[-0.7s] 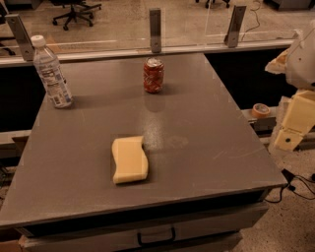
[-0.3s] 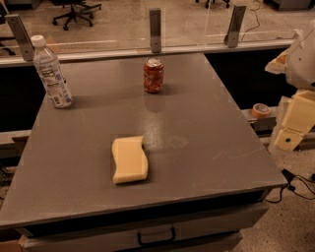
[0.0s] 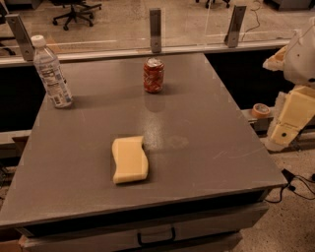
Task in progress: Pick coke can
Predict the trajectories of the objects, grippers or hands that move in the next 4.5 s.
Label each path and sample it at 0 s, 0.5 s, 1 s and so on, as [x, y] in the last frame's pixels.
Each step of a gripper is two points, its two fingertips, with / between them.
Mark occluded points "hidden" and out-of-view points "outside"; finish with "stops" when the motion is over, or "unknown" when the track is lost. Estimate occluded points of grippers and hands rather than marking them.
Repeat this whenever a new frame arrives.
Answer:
red coke can: [154, 75] [154, 75] [154, 75] [154, 75] [154, 75] [154, 75] [154, 75] [152, 74] [148, 70] [139, 57]
robot gripper: [272, 147]/[265, 65] [237, 122]/[237, 52] [199, 97]/[211, 35] [188, 97]/[206, 38] [168, 94]/[189, 46] [149, 91]/[170, 55] [142, 85]/[157, 60] [137, 80]/[147, 63] [136, 76]/[142, 62] [127, 63]/[132, 51]

